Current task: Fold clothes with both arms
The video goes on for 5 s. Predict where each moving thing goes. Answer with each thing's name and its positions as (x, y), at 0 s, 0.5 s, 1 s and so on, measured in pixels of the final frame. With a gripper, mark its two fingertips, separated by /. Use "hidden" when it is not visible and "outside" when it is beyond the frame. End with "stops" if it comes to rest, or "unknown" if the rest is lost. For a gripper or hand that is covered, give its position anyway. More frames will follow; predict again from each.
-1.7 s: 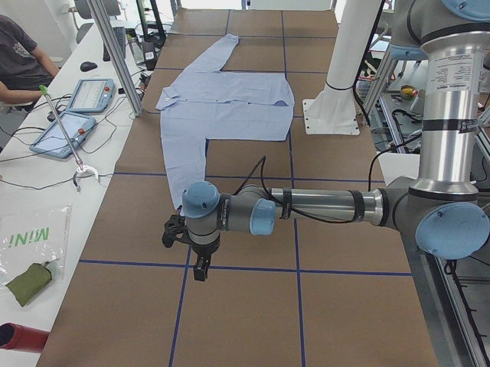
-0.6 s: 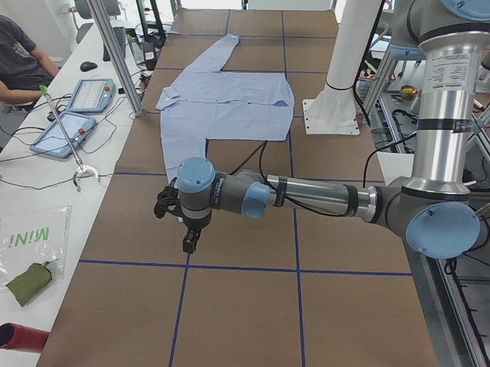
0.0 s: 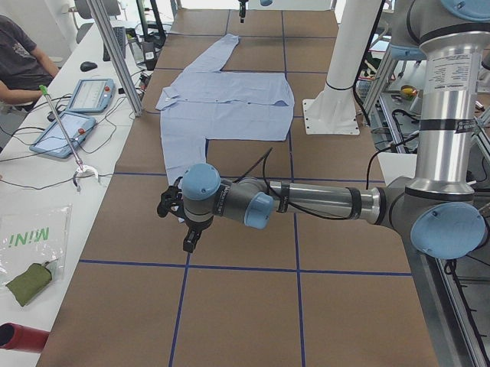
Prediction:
robot's left gripper: (192, 246)/(204, 221) (191, 245)/(203, 220) (190, 243)/(202, 218) (189, 242)/(201, 217) stops
robot's right gripper: (242, 24)/(241, 18) (239, 32)/(238, 26) (238, 37)/(237, 32) (239, 38)/(239, 33) (239, 38)/(239, 36) (239, 38)/(238, 37) (236, 38)/(236, 38) (230, 31)/(230, 31) (217, 27)/(217, 27) (204, 42)/(204, 42) (196, 57)/(196, 57)

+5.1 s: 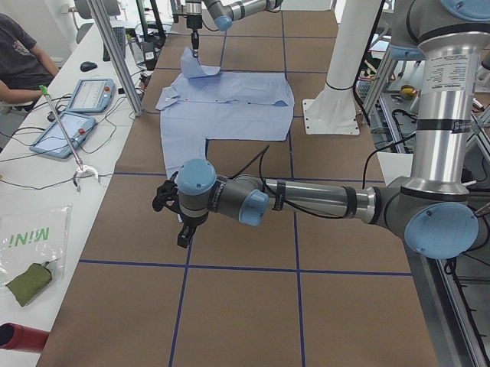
robot's left gripper: (187, 241)/(199, 217) (186, 241)/(199, 217) (187, 241)/(199, 217) (186, 241)/(199, 216) (186, 240)/(199, 216) (184, 239)/(196, 214) (181, 239)/(189, 214) (193, 229)/(194, 206) (198, 216)/(195, 196) (198, 217)/(195, 200) (197, 218)/(195, 208)
robot's right gripper: (196, 58)/(196, 58) (197, 68)/(197, 68) (195, 78)/(195, 78) (199, 90)/(199, 90) (203, 105)/(202, 104) (206, 112)/(202, 104) (204, 101)/(203, 93) (204, 82)/(204, 74) (209, 62)/(208, 54) (214, 48)/(212, 41) (214, 48)/(213, 41)

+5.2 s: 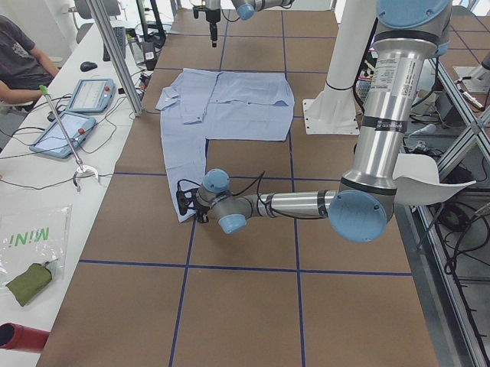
light blue long-sleeved shirt: (212, 115) (212, 115) (212, 114) (213, 112) (215, 109) (217, 106) (218, 104) (219, 102) (220, 102) stops
robot's left gripper: (197, 217)/(195, 209) (196, 212)/(196, 212) (196, 197)/(196, 197) (191, 165)/(191, 164) (186, 127)/(186, 126) (187, 89)/(187, 89) (193, 62)/(193, 61) (200, 57)/(199, 57) (206, 64)/(206, 63) (222, 75)/(221, 75) (231, 76)/(228, 65)
robot's right gripper: (215, 48)/(213, 41) (215, 48)/(213, 41) (220, 46)/(218, 39) (229, 41)/(226, 34) (239, 37)/(237, 30) (242, 29)/(240, 22) (243, 27)/(240, 19) (243, 27)/(240, 19) (243, 27)/(240, 20) (242, 28)/(239, 20) (239, 30)/(236, 23)

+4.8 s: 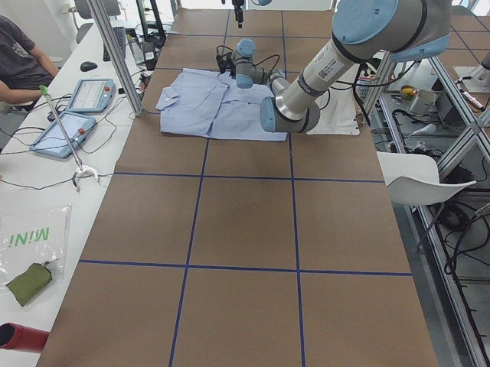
robot's left gripper: (230, 75)/(228, 70) (227, 80)/(224, 63) (225, 87)/(222, 71) (233, 100)/(231, 84) (236, 108)/(234, 91) stops
robot's right gripper: (241, 28)/(238, 21) (237, 30)/(236, 24) (241, 38)/(241, 33) (253, 46)/(253, 41) (267, 63)/(268, 56) (277, 72)/(277, 65) (278, 75)/(279, 69) (279, 77)/(280, 71) stops

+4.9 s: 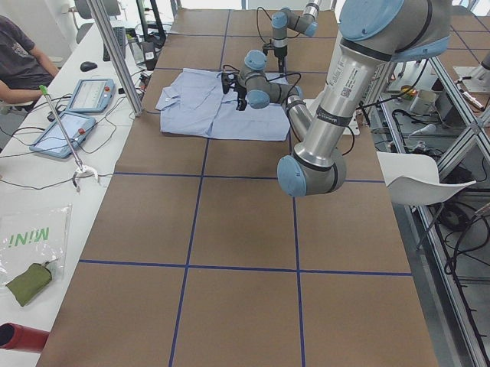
robot's left gripper: (237, 109)/(235, 92) (237, 109)/(235, 92) (237, 110)/(235, 93) (237, 111)/(235, 94) (240, 116)/(237, 100) (263, 130)/(259, 115) (280, 138)/(274, 125) (283, 140)/(277, 128) (283, 141)/(278, 131) (283, 142)/(278, 133) (282, 140)/(279, 135)
robot's right gripper: (282, 78)/(282, 73) (282, 78)/(282, 74) (281, 78)/(281, 73) (280, 75)/(280, 75) (278, 73)/(278, 73) (275, 70)/(275, 70) (274, 69)/(274, 69) stops

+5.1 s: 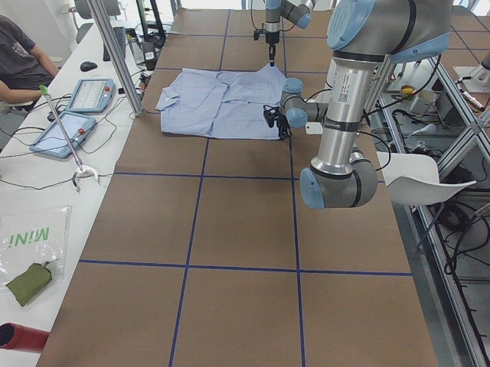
light blue long-sleeved shirt: (222, 103) (222, 102) (223, 102) (225, 102) (226, 102) (226, 103) (226, 103) (226, 104) (230, 102) (234, 101) (235, 101)
robot's left gripper: (282, 140)/(280, 136) (280, 137)/(280, 137) (282, 130)/(282, 130) (287, 126)/(287, 126) (285, 127)/(285, 126) (284, 128)/(284, 128) (282, 128)/(282, 128) (282, 127)/(282, 127) (285, 121)/(285, 120) (294, 109)/(294, 109) (305, 105)/(305, 105)
robot's right gripper: (272, 66)/(272, 66) (272, 66)/(272, 66) (271, 63)/(271, 63) (271, 56)/(271, 56) (271, 55)/(271, 55) (270, 56)/(271, 56) (270, 56)/(270, 56) (267, 54)/(268, 54) (268, 48)/(268, 48) (275, 44)/(275, 44) (279, 42)/(279, 42)

